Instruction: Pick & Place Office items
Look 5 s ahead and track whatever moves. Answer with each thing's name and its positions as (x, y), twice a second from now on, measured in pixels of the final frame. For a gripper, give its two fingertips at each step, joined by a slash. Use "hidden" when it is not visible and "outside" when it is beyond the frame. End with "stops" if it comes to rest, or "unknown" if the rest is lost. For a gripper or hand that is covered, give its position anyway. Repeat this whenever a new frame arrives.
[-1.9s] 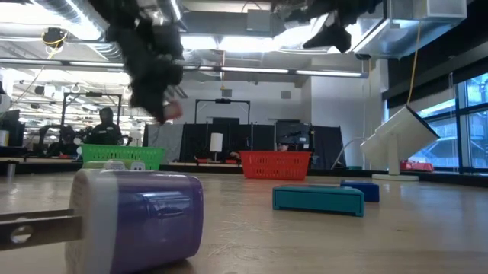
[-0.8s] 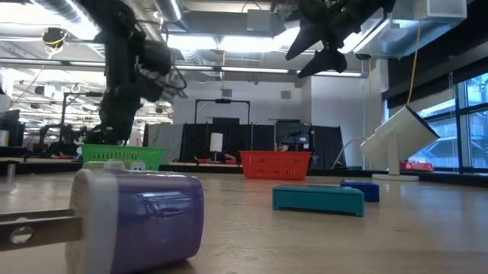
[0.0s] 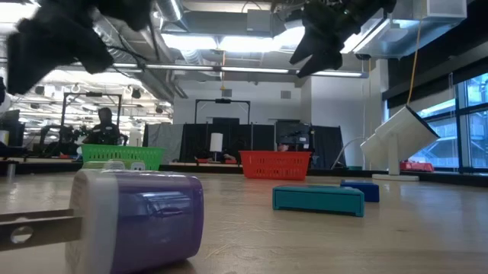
green and white charger: (133, 168) (133, 168) (133, 168) (133, 168) (133, 168) (133, 168) (133, 168) (133, 168) (138, 155) hidden hidden
robot's left gripper: (2, 90)/(12, 91) outside outside outside outside/(34, 177) (75, 131)/(86, 117) (129, 134)/(121, 129) (138, 158)/(113, 162) (131, 175)/(119, 178) (204, 79)/(208, 74) (223, 20)/(228, 15)
robot's right gripper: (292, 64)/(299, 77) (294, 67)/(299, 77) (295, 60)/(296, 74) (295, 60)/(297, 75) (295, 61)/(296, 74) (295, 60)/(297, 75) (294, 60)/(298, 75) (294, 60)/(298, 75) (294, 60)/(298, 75) (282, 46)/(288, 66) outside/(260, 3)

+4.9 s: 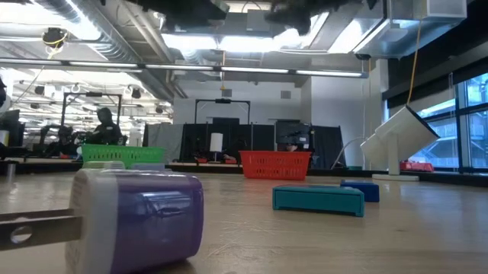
green and white charger: hidden (245, 2) (245, 3) (245, 3) (251, 18) (270, 84) (271, 138) hidden hidden hidden hidden
robot's left gripper: (220, 23)/(225, 18) (240, 10)/(245, 4) (249, 3)/outside (248, 5)/outside (239, 39)/(252, 24) (210, 103)/(227, 90) (201, 113)/(219, 101) (169, 135)/(181, 129) (140, 151)/(141, 153) (142, 163)/(147, 165) (147, 163)/(153, 163)
robot's right gripper: outside/(265, 18) outside outside outside (249, 9)/(249, 18) (263, 84)/(268, 90) (263, 142)/(270, 144) (261, 147)/(272, 150) (259, 120)/(273, 127) (260, 111)/(273, 119) (260, 111)/(273, 119)

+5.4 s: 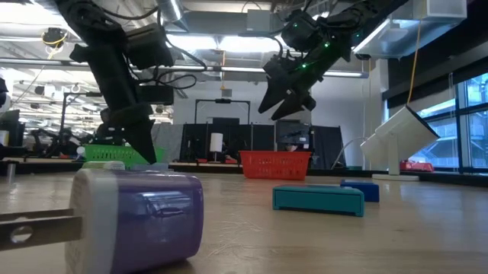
flat grey block: (152, 168) (166, 139) (181, 109) (195, 79) (212, 49) (230, 53) (243, 55) (249, 55) (262, 68) (277, 109) (276, 136)
robot's left gripper: (151, 160)/(154, 163) (148, 174)/(153, 179) (153, 170)/(158, 171) (200, 84)/(208, 82) (213, 40)/(224, 39) (232, 58)/(244, 57) (252, 54)/(264, 55) (249, 53)/(262, 56) (227, 58)/(248, 54) (205, 59)/(226, 53) (195, 47)/(216, 37)
robot's right gripper: (260, 112)/(273, 119) (261, 112)/(273, 118) (261, 112)/(273, 118) (264, 112)/(276, 119) (250, 47)/(257, 68) (243, 33)/(252, 60) (242, 41)/(252, 65) (246, 50)/(249, 59) (255, 61)/(258, 70) (271, 106)/(277, 110) (269, 136)/(273, 138)

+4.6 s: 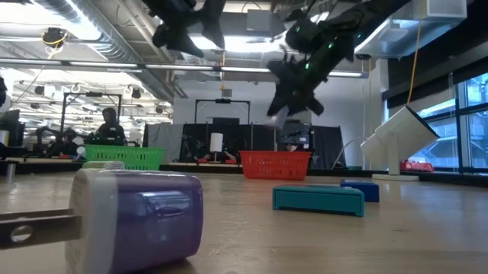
flat grey block: (280, 118) (274, 141) (274, 151) (275, 158) stops
green and white charger: (104, 172) (104, 172) (104, 172) (104, 172) (104, 172) (104, 172) (104, 172) (107, 167) (113, 159) (194, 113) (252, 68)
robot's left gripper: (203, 56)/(225, 49) (194, 46)/(216, 36) (195, 46)/(216, 35) (195, 54)/(216, 41) (157, 82)/(163, 61) (116, 95)/(97, 79) (127, 156)/(97, 158) (113, 185)/(88, 192) (124, 172)/(111, 174) (199, 118)/(196, 123) (261, 67)/(268, 66)
robot's right gripper: (269, 116)/(275, 120) (270, 143)/(273, 144) (269, 154)/(273, 154) (268, 155)/(275, 155) (275, 100)/(282, 105) (308, 50)/(315, 58) (321, 56)/(328, 64) (327, 64)/(337, 69) stops

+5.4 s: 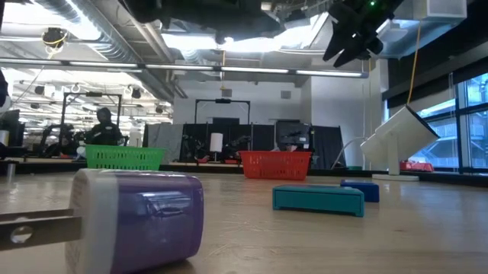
green and white charger: (273, 30) (260, 45) (253, 60) (248, 63) (244, 64) (247, 61) (251, 59) (253, 57) (256, 58) (271, 72) (286, 122)
robot's left gripper: (272, 32)/(278, 28) (263, 48)/(270, 46) (252, 63)/(259, 63) (250, 65)/(258, 64) (243, 68)/(251, 69) (252, 60)/(260, 59) (255, 58)/(263, 56) (255, 58)/(263, 56) (254, 58)/(263, 56) (248, 61)/(265, 55) (244, 50)/(262, 40)
robot's right gripper: (325, 61)/(335, 67) (290, 30)/(298, 45) (265, 39)/(273, 57) (251, 42)/(259, 59) (263, 29)/(270, 47) (260, 36)/(269, 54) (247, 43)/(258, 62) (250, 48)/(256, 58) (251, 49)/(256, 57) (268, 63)/(273, 70) (282, 119)/(288, 122)

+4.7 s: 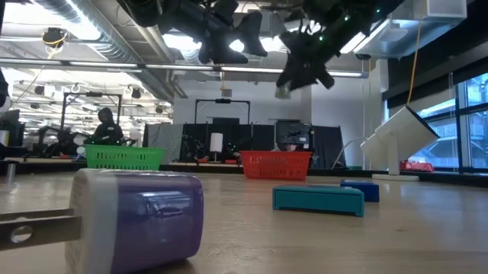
green and white charger: (283, 91) (288, 142) hidden hidden hidden hidden hidden hidden hidden hidden hidden
lavender block: hidden hidden hidden hidden hidden hidden hidden hidden (78, 84) (171, 61) (219, 26)
robot's left gripper: (248, 62)/(266, 55) (233, 34)/(249, 20) (214, 8)/outside (175, 64)/(191, 43) (14, 102)/(45, 71) outside outside outside (15, 125)/(49, 103) (175, 80)/(190, 61) (225, 24)/(231, 11)
robot's right gripper: (279, 86)/(285, 91) (284, 138)/(291, 140) (284, 154)/(293, 155) (277, 138)/(295, 144) (285, 95)/(300, 106) (285, 92)/(300, 101) (289, 94)/(301, 103) (289, 94)/(301, 103) (288, 94)/(300, 103) (280, 85)/(291, 96) (259, 38)/(267, 68)

